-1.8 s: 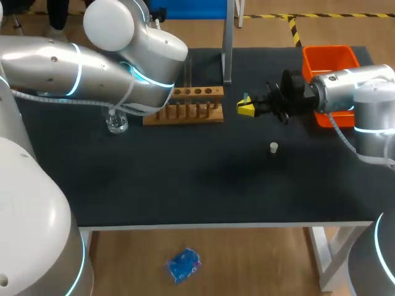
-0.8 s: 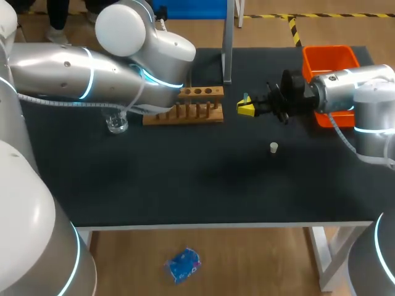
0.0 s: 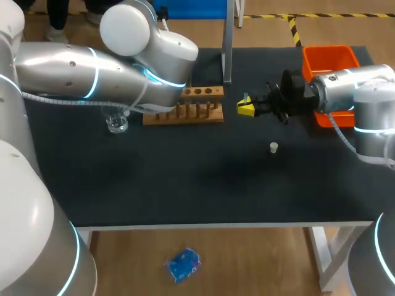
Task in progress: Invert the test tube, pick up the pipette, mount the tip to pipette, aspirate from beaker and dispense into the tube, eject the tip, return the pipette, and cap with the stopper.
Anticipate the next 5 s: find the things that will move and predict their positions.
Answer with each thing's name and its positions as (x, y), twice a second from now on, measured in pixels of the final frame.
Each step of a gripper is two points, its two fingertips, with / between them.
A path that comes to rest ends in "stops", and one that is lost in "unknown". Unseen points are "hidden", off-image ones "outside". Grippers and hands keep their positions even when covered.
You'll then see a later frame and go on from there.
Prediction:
robot's left gripper: (132, 8)/(159, 8) (132, 8)/(159, 8) (138, 8)/(153, 8) (142, 9)/(150, 9) (144, 7)/(152, 8) outside outside outside outside outside (123, 1)/(123, 7)

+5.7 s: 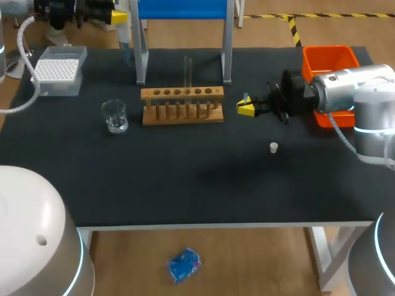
white and blue pipette: (123, 26) (148, 39) (173, 46) (183, 50) (185, 49) stops
translucent blue pipette tip: (245, 104) (245, 104) (245, 104) (244, 104) (240, 104) (232, 107) (214, 109) (199, 109) (193, 109) (192, 107) (191, 104)
robot's left gripper: (128, 9)/(128, 15) (154, 28)/(154, 35) (179, 30)/(181, 36) (190, 33)/(192, 39) stops
robot's right gripper: (236, 110)/(235, 108) (236, 110)/(235, 108) (236, 110)/(235, 108) (236, 110)/(235, 108) (236, 110)/(235, 108) (223, 113)/(223, 112) (204, 116)/(204, 115) (189, 116)/(189, 114) (185, 115)/(184, 114) (185, 113)/(184, 111) (183, 109)/(183, 108)

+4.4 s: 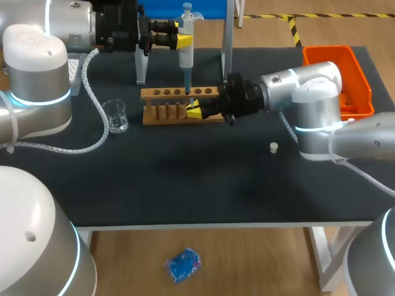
translucent blue pipette tip: (192, 107) (191, 105) (190, 103) (190, 102) (189, 101) (189, 100) stops
robot's right gripper: (184, 113)/(184, 112) (183, 109)/(183, 108) (182, 109)/(181, 107) (181, 109)/(180, 108) (180, 107)/(180, 105) (181, 106)/(180, 105) (181, 103)/(180, 102) (181, 101)/(181, 99) stops

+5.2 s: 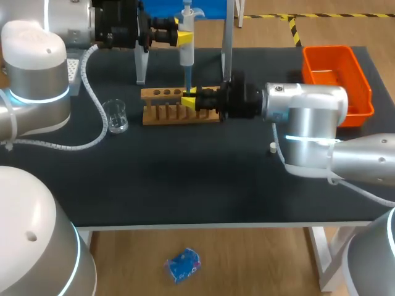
white and blue pipette: (187, 46) (187, 47) (187, 47) (185, 47) (169, 41) (125, 41) (117, 39) (110, 46) (107, 52) (106, 58) (106, 60)
translucent blue pipette tip: (188, 99) (188, 101) (188, 101) (186, 100) (170, 92) (128, 88) (121, 87) (116, 92) (115, 99) (115, 104) (115, 106)
robot's left gripper: (191, 29)/(193, 35) (191, 31)/(192, 37) (191, 31)/(192, 37) (191, 31)/(192, 37) (172, 22)/(174, 29) (128, 24)/(129, 31) (120, 23)/(121, 29) (113, 31)/(114, 38) (107, 35)/(106, 42) (109, 44)/(108, 51) (109, 45)/(109, 51)
robot's right gripper: (179, 98)/(180, 96) (181, 108)/(184, 86) (202, 109)/(201, 84) (210, 115)/(207, 89) stops

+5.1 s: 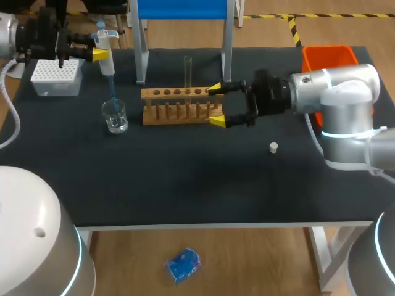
white and blue pipette: (106, 60) (106, 60) (106, 60) (106, 60) (106, 60) (107, 62) (108, 65) (109, 68) (108, 72) (108, 75) (107, 76)
translucent blue pipette tip: (115, 106) (115, 106) (115, 106) (115, 106) (115, 106) (115, 107) (115, 109) (115, 111) (116, 113) (116, 115) (116, 117)
robot's left gripper: (109, 45)/(109, 51) (109, 45)/(109, 52) (109, 45)/(109, 51) (109, 45)/(109, 51) (109, 45)/(109, 51) (109, 45)/(109, 52) (108, 49)/(108, 55) (112, 53)/(111, 60) (111, 57)/(111, 64) (110, 60)/(110, 67) (110, 62)/(110, 69)
robot's right gripper: (208, 119)/(205, 94) (182, 130)/(181, 105) (156, 133)/(157, 109) (143, 138)/(145, 115) stops

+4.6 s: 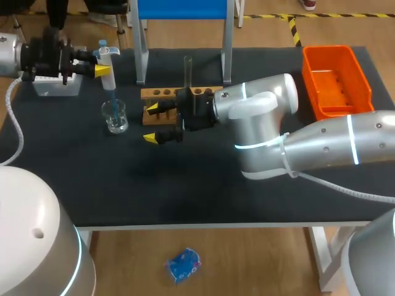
robot's right gripper: (142, 137)/(145, 114) (142, 137)/(145, 114) (143, 131)/(147, 107) (139, 108)/(143, 82) (143, 75)/(144, 47) (138, 55)/(135, 35) (118, 40)/(117, 38) (102, 45)/(102, 45) (96, 40)/(96, 40) stops

